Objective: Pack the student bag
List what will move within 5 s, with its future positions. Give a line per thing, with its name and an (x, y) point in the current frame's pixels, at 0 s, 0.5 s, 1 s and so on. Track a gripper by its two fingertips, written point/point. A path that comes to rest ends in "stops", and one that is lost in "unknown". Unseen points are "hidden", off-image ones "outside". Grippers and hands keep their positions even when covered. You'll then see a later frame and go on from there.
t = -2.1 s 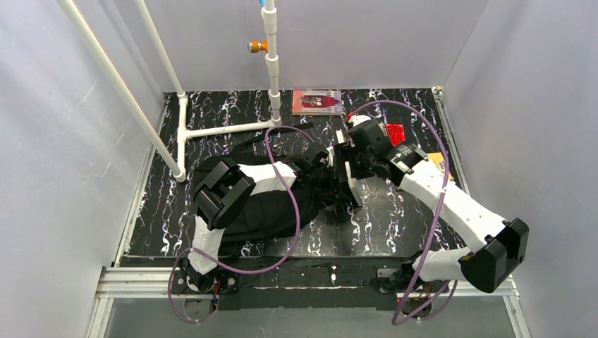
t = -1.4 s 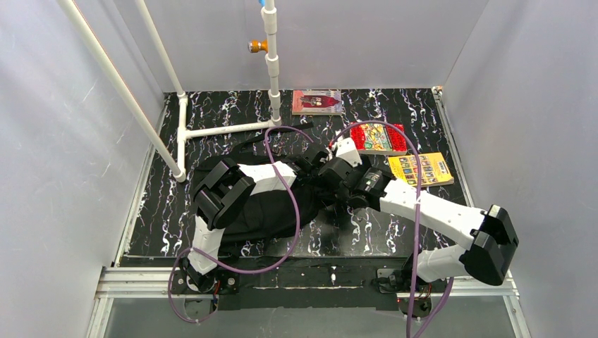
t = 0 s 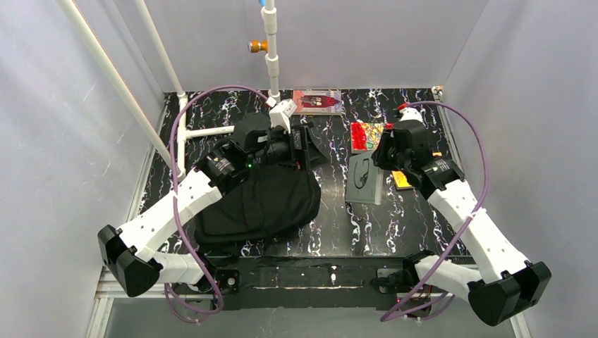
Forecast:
pale grey-green book: (364, 177) (352, 178) (329, 155) (320, 146) (319, 150) (319, 149) (319, 147) (321, 155) (344, 160) (391, 169) (384, 177)
robot's left gripper: (312, 156)/(329, 160) (311, 175)/(327, 178) (283, 159)/(296, 150) (294, 148)/(297, 142) (295, 149)/(295, 147) (292, 142)/(292, 140) (296, 147)/(296, 145) (298, 150)/(298, 149) (284, 170)/(298, 160) (297, 191)/(314, 194) (303, 200)/(306, 201)
robot's right gripper: (373, 156)/(380, 157) (372, 155)/(377, 158) (356, 128)/(357, 132) (351, 120)/(351, 124) (345, 122)/(344, 126) (336, 141)/(331, 150) (338, 145)/(333, 152) (339, 154)/(339, 155) (367, 143)/(371, 146) (399, 170)/(405, 173) (391, 177)/(397, 180)

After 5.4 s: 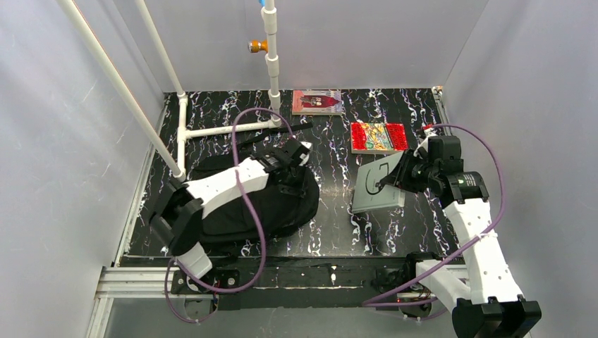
black backpack: (259, 198) (280, 201) (285, 204) (289, 205) (288, 205) (288, 205) (286, 202) stops
pale grey-green book: (379, 183) (351, 176) (335, 186) (320, 193) (305, 194) (299, 193) (294, 189) (296, 196) (291, 194) (298, 196) (297, 198)
robot's left gripper: (303, 194)/(303, 194) (302, 180)/(302, 180) (299, 174)/(299, 174) (305, 179)/(305, 179) (309, 177)/(309, 177) (306, 170)/(306, 170) (302, 168)/(302, 168) (298, 176)/(298, 176) (301, 178)/(301, 178) (295, 177)/(295, 177) (294, 174)/(294, 174)
robot's right gripper: (385, 180)/(391, 182) (361, 171)/(364, 174) (343, 191)/(346, 194) (316, 189)/(318, 193) (298, 191)/(301, 194) (297, 186)/(300, 188) (291, 180)/(294, 183) (290, 195)/(293, 197) (290, 187)/(300, 192) (302, 187)/(319, 190) (314, 182)/(333, 183)

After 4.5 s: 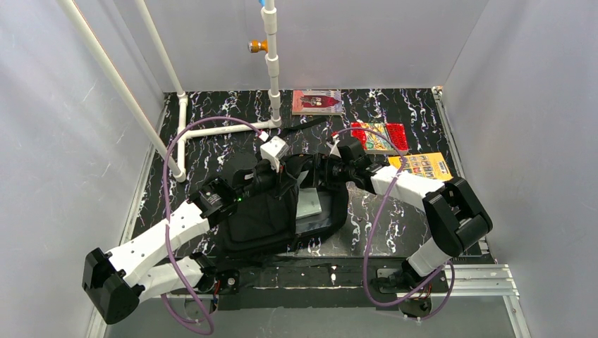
robot's left gripper: (296, 177)/(296, 177) (294, 176)/(294, 176) (284, 170)/(284, 170) (281, 162)/(281, 162) (283, 171)/(283, 171) (285, 182)/(294, 184) (282, 186)/(296, 190) (278, 187)/(293, 192) (275, 188)/(290, 193) stops
robot's right gripper: (301, 186)/(317, 189) (309, 186)/(326, 187) (339, 174)/(361, 177) (323, 204)/(333, 207) (359, 170)/(378, 181) (367, 156)/(384, 168) (345, 109)/(358, 120) (307, 108)/(325, 117) (316, 103)/(323, 119) (319, 98)/(319, 111) (319, 100)/(320, 108)

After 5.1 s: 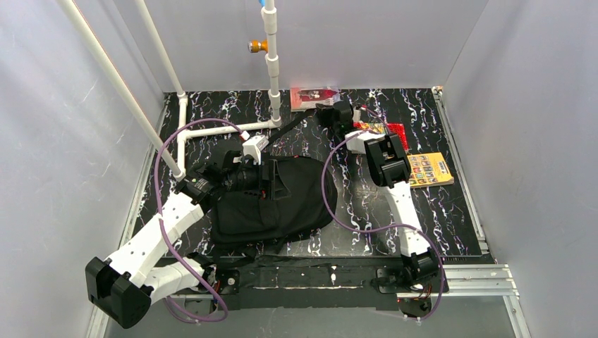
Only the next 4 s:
pink book with dark red picture: (315, 98) (335, 104) (334, 99) (334, 132) (334, 156) (333, 164) (332, 159) stops
robot's left gripper: (273, 188)/(289, 193) (274, 188)/(290, 192) (278, 187)/(293, 191) (288, 183)/(301, 177) (294, 166)/(299, 152) (293, 166)/(296, 151) (295, 170)/(302, 153) (306, 158)/(306, 158) (297, 149)/(297, 149)
robot's right gripper: (320, 104)/(320, 105) (339, 108)/(339, 108) (340, 103)/(340, 103) (345, 141)/(345, 141) (347, 167)/(347, 167) (346, 166)/(346, 166) (347, 162)/(347, 162) (347, 169)/(347, 169) (351, 181)/(361, 191)

